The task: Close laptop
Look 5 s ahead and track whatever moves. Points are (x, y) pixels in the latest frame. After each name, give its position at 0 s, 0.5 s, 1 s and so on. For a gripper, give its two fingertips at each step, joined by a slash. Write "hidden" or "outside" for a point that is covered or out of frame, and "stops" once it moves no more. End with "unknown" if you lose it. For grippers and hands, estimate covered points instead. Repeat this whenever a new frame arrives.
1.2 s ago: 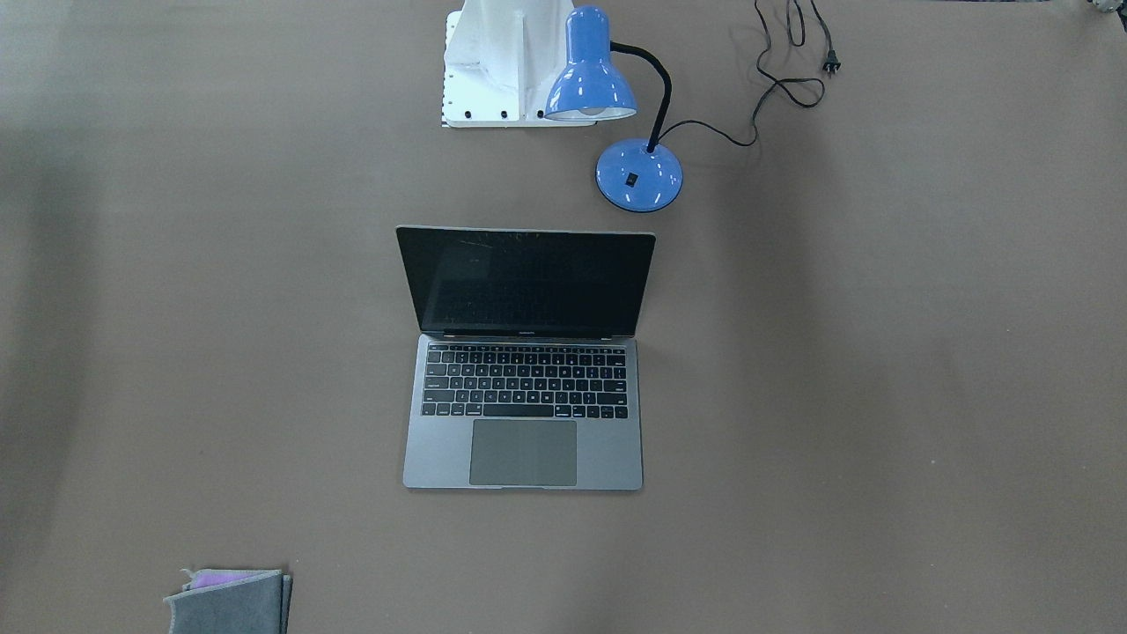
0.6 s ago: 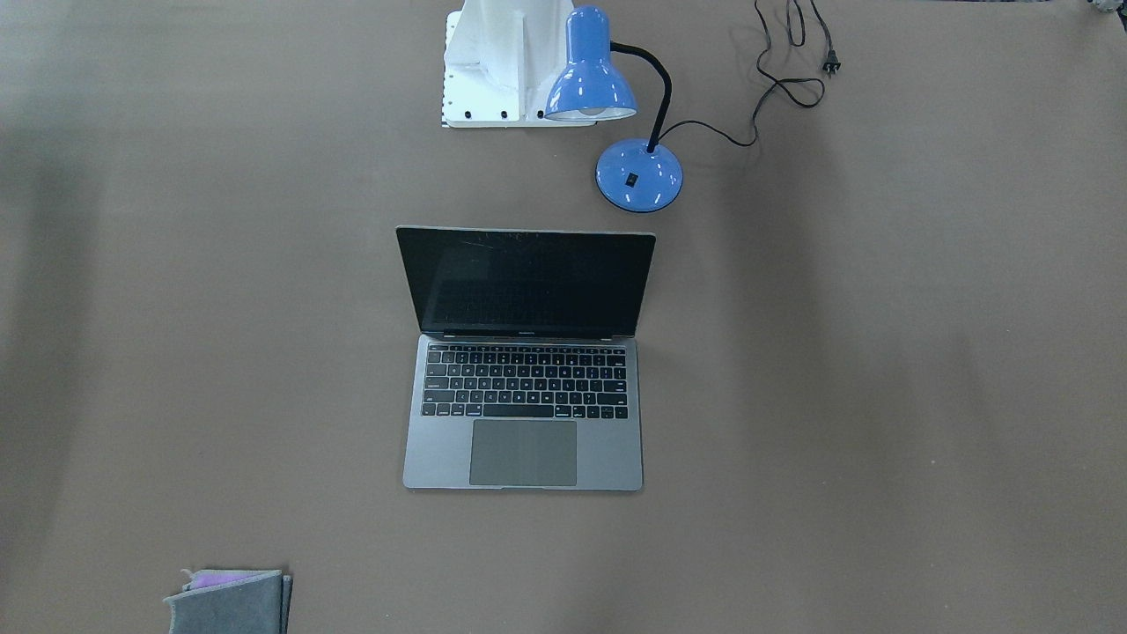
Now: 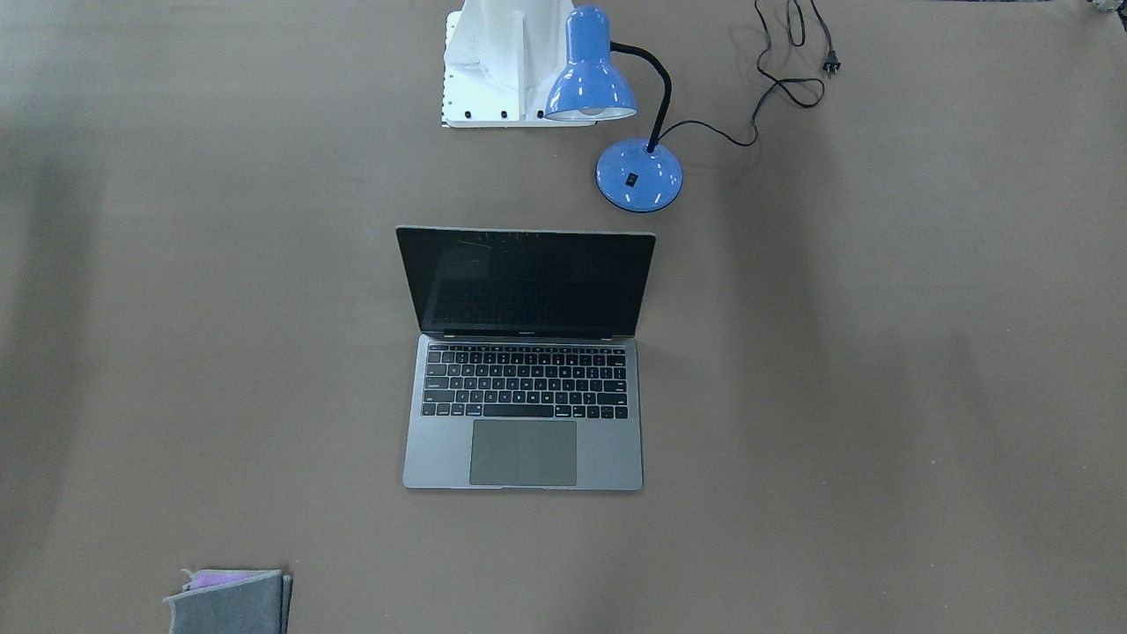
grey laptop: (525, 358) (525, 358) (525, 358) (525, 358) (525, 358) (525, 358) (525, 358) (525, 358) (525, 361) (525, 377) (524, 399)
robot's left gripper: outside outside outside/(1106, 154) (1014, 162)/(955, 159) (787, 179)/(749, 180) (670, 194)/(670, 194) (635, 209)/(635, 209) (620, 222)/(620, 222) (619, 247)/(619, 247) (617, 280)/(617, 280) (619, 332)/(619, 332)
robot's right gripper: outside outside outside (41, 195)/outside (235, 173)/(206, 180) (354, 162)/(354, 162) (402, 180)/(402, 180) (413, 198)/(413, 198) (419, 218)/(419, 218) (422, 251)/(422, 251) (423, 309)/(423, 309)

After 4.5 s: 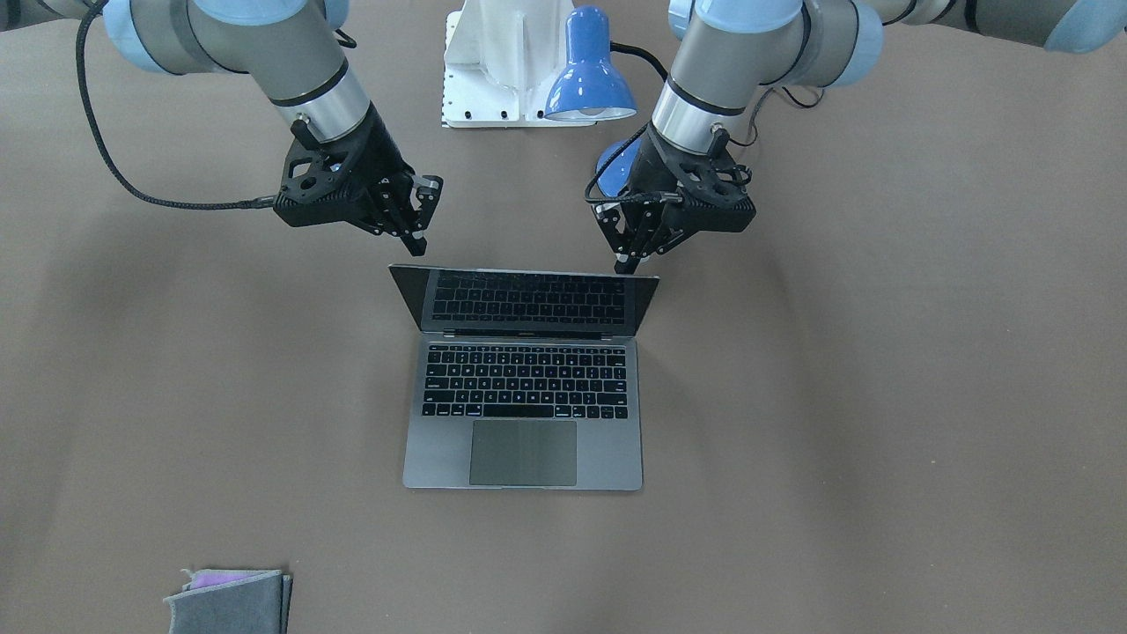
grey laptop: (525, 377) (524, 399) (523, 410) stops
robot's left gripper: (617, 279)/(617, 279) (619, 331)/(619, 331) (621, 401)/(621, 401) (621, 442)/(621, 442) (618, 444)/(618, 444) (719, 386)/(706, 386) (998, 244)/(922, 237) outside/(1119, 146) outside outside outside
robot's right gripper: (422, 251)/(422, 251) (423, 308)/(423, 308) (439, 379)/(439, 379) (438, 423)/(438, 423) (436, 429)/(436, 429) (351, 413)/(349, 413) (88, 326)/(36, 331) outside outside stops

